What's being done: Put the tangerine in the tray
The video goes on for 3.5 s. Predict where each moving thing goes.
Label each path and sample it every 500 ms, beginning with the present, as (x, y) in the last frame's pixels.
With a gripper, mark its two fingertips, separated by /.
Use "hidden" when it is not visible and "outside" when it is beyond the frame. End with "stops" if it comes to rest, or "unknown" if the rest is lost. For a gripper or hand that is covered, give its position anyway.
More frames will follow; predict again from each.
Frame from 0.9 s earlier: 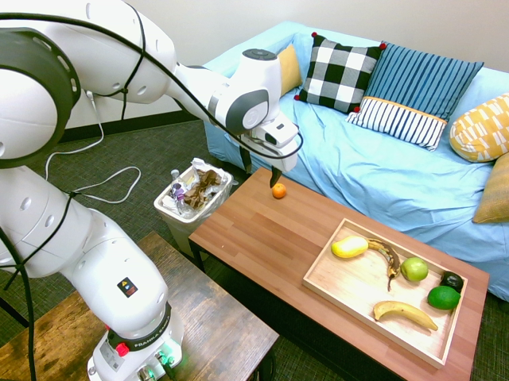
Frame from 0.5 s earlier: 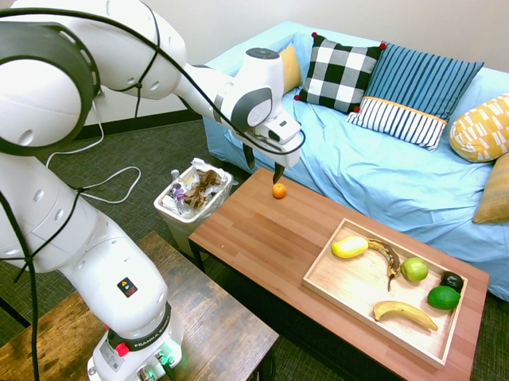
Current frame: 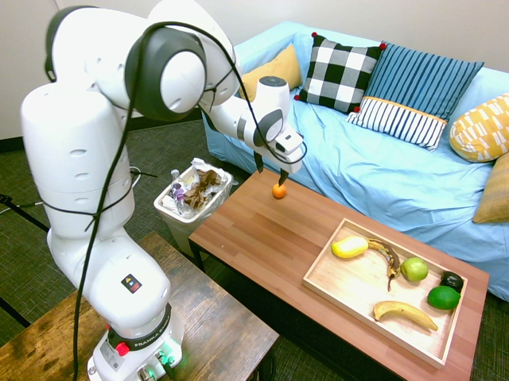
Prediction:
orange tangerine: (279, 190) (279, 190) (279, 190) (278, 190) (278, 187) (317, 201) (355, 215) (369, 257)
robot gripper: (261, 172)/(280, 186) (269, 178)/(286, 191) (271, 185)/(287, 197) (271, 187)/(284, 197) (274, 186)/(282, 194) (312, 198)/(319, 209) (350, 210)/(356, 223) (365, 251)/(369, 266)

